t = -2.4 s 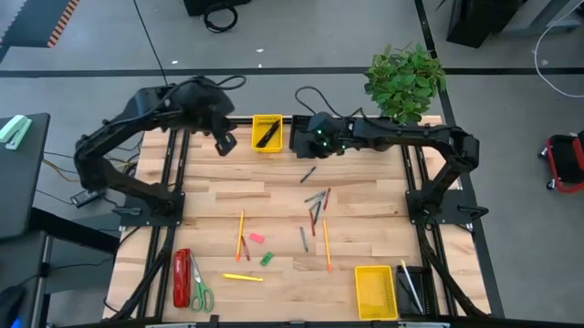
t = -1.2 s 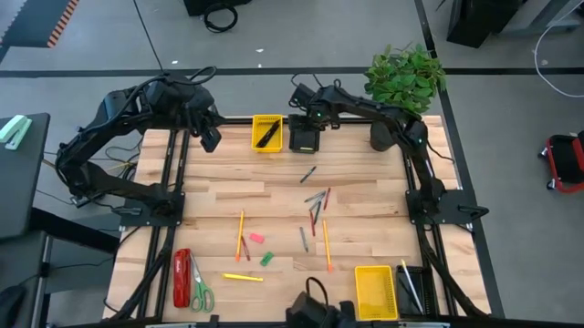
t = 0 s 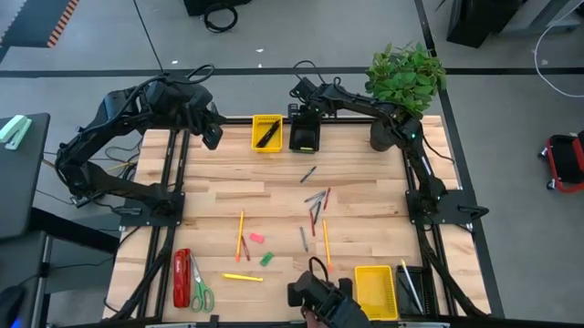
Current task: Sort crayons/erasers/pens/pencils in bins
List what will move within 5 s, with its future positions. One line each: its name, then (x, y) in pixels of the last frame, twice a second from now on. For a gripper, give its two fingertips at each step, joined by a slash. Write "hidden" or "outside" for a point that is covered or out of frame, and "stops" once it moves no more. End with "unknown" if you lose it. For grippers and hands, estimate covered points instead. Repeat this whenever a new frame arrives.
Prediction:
robot's left gripper: (225, 119)/(226, 120) (225, 119)/(226, 120) (228, 109)/(229, 110) (232, 106)/(232, 107) (237, 120)/(238, 121) (243, 132)/(243, 134) (249, 149)/(249, 151) (283, 151)/(283, 152) (281, 139)/(281, 139) (260, 130)/(260, 131) (257, 141)/(257, 141)
robot's right gripper: (305, 116)/(309, 117) (300, 117)/(304, 117) (300, 112)/(304, 111) (295, 118)/(298, 117) (315, 160)/(318, 157) (320, 184)/(324, 181) (350, 190)/(352, 186) (359, 204)/(364, 196) (355, 195)/(361, 188) (339, 192)/(346, 188) (322, 184)/(329, 180)

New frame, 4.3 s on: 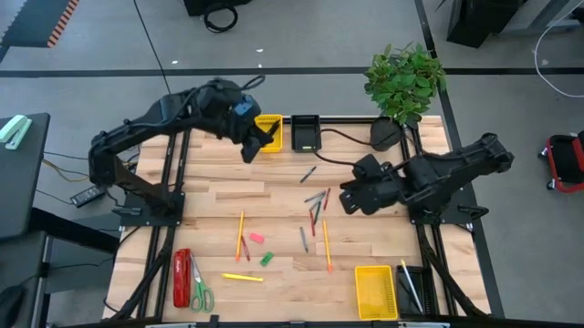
robot's left gripper: (272, 140)/(272, 140) (257, 129)/(257, 130) (255, 153)/(255, 154) (247, 155)/(247, 155) (238, 151)/(237, 152) (239, 146)/(239, 147) (240, 156)/(240, 156) (240, 162)/(240, 162) stops
robot's right gripper: (344, 188)/(351, 183) (328, 188)/(336, 185) (315, 180)/(322, 177) (294, 184)/(299, 179) (301, 184)/(301, 176) (307, 186)/(304, 178) (301, 184)/(299, 177) (305, 184)/(303, 177) (307, 183)/(306, 178) (306, 185)/(306, 184) (305, 168)/(305, 167)

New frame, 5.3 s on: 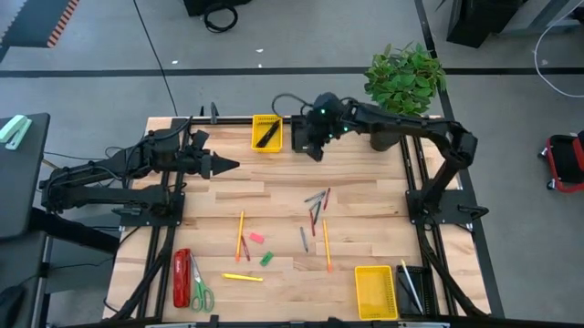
dark gray crayon: hidden (319, 152) (339, 195) (361, 253) (383, 291) (382, 286) (370, 294) stops
robot's left gripper: (240, 164)/(240, 164) (240, 163)/(240, 163) (239, 150)/(239, 151) (239, 153)/(239, 154) (239, 152)/(239, 153) (239, 155)/(239, 155) (246, 173)/(246, 173) (270, 194)/(270, 194) (304, 189)/(304, 191) (316, 192)/(317, 193) (317, 177)/(318, 179)
robot's right gripper: (302, 142)/(302, 141) (306, 147)/(307, 146) (326, 182)/(327, 181) (348, 247)/(349, 246) (371, 280)/(372, 280) (373, 273)/(374, 273) (370, 275)/(373, 273) (367, 284)/(370, 281) (366, 260)/(369, 257) (371, 247)/(374, 244) (373, 217)/(375, 214)

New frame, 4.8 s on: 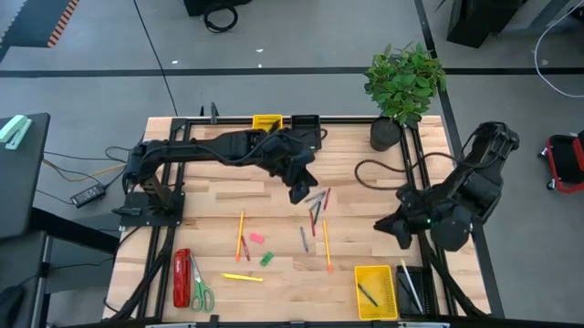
light gray crayon: (315, 197) (315, 197) (315, 197) (315, 197) (315, 197) (315, 197) (315, 197) (315, 197) (315, 197) (325, 200) (352, 230)
robot's left gripper: (316, 182)/(317, 184) (317, 180)/(318, 182) (314, 191)/(315, 194) (313, 192)/(314, 195) (311, 196)/(313, 199) (309, 197)/(311, 200) (309, 195)/(311, 198) (308, 196)/(309, 198) (306, 198)/(306, 200) (317, 201)/(318, 203) (342, 229)/(342, 231)
robot's right gripper: (374, 227)/(376, 224) (367, 204)/(370, 202) (364, 194)/(367, 193) (366, 200)/(368, 197) (368, 207)/(371, 204) (368, 208)/(371, 205) (369, 210)/(371, 207) (369, 210)/(371, 207) (371, 213)/(374, 210) (386, 206)/(387, 203) (412, 222)/(413, 219)

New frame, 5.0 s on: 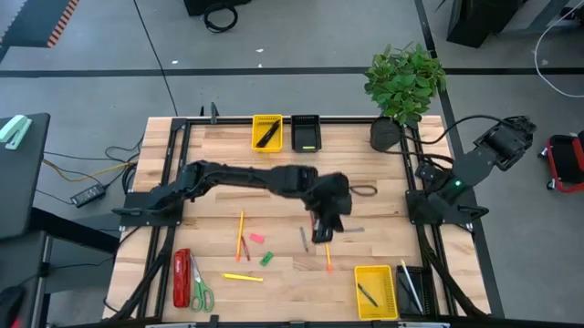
light gray crayon: (352, 230) (368, 258) (368, 256) (368, 256) hidden hidden (368, 252) (369, 247) hidden hidden (368, 292)
robot's left gripper: (342, 229)/(342, 231) (360, 248)/(360, 249) (327, 211)/(327, 211) (308, 194)/(309, 195) (303, 201)/(303, 203) (294, 196)/(294, 198) (290, 181)/(290, 182) (290, 171)/(290, 171) (289, 154)/(290, 155) (300, 180)/(301, 181) (305, 194)/(306, 195)
robot's right gripper: (412, 222)/(413, 219) (414, 222)/(415, 219) (392, 231)/(393, 225) (365, 252)/(367, 246) (361, 256)/(363, 249) (361, 258)/(363, 251) (362, 251)/(362, 250) (366, 242)/(366, 241) (374, 273)/(375, 272) (375, 283)/(376, 282) (371, 285)/(375, 280)

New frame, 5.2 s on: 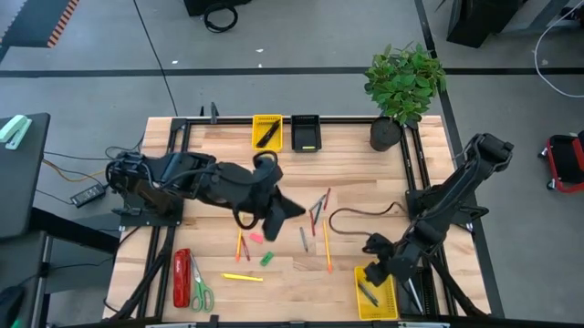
robot's left gripper: (304, 210)/(304, 211) (269, 193)/(269, 194) (225, 174)/(224, 176) (210, 145)/(210, 147) (230, 102)/(231, 106) (247, 113)/(248, 121) (221, 125)/(220, 134) (204, 130)/(202, 137) (201, 126)/(199, 132) stops
robot's right gripper: (367, 280)/(372, 276) (331, 244)/(337, 242) (304, 210)/(311, 209) (301, 192)/(309, 192) (301, 187)/(308, 185) (300, 187)/(308, 185) (298, 186)/(309, 186) (316, 190)/(328, 192) (325, 193)/(336, 195) (326, 191)/(337, 193) (328, 190)/(339, 191)

